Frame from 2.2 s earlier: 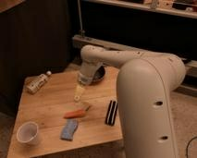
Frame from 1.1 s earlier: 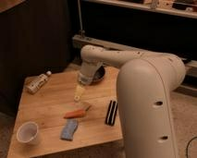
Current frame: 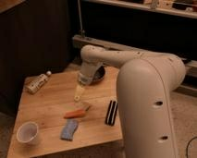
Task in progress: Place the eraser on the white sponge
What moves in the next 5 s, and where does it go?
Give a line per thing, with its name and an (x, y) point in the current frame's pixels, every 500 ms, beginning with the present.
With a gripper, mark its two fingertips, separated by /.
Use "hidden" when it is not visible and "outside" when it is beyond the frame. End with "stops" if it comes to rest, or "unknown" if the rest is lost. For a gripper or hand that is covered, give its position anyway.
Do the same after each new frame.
robot's right gripper: (75, 101)/(79, 88) (76, 102)/(78, 87) (86, 104)/(82, 88) (87, 106)/(77, 89) (92, 104)/(74, 91) (94, 105)/(75, 94) (105, 112)/(86, 101) (104, 112)/(85, 101) (116, 110)/(99, 99) (121, 107)/(103, 101) (118, 110)/(99, 105)

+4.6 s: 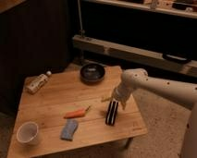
black eraser with white stripes: (112, 113) (112, 113) (112, 113) (112, 113) (112, 113) (112, 113) (112, 113) (111, 113) (111, 113) (110, 110) (97, 116)
robot's right gripper: (120, 107)/(101, 102) (119, 110)/(100, 106) (120, 111)/(101, 107) (122, 112)/(103, 107) (120, 113)/(104, 108) (119, 112)/(105, 109) (117, 111)/(107, 107) (114, 111)/(107, 108) (115, 111)/(107, 109) (111, 108)/(107, 106) (96, 109)/(92, 108)

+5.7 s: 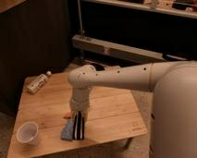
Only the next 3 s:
black eraser with white stripes: (79, 124) (76, 125) (73, 128) (70, 129) (71, 128) (70, 129) (68, 130)
robot's right gripper: (77, 121)/(74, 121) (75, 122)/(71, 121) (72, 125)/(68, 125) (69, 126)/(65, 126) (70, 124)/(66, 124) (74, 125)/(58, 126) (77, 125)/(54, 126)

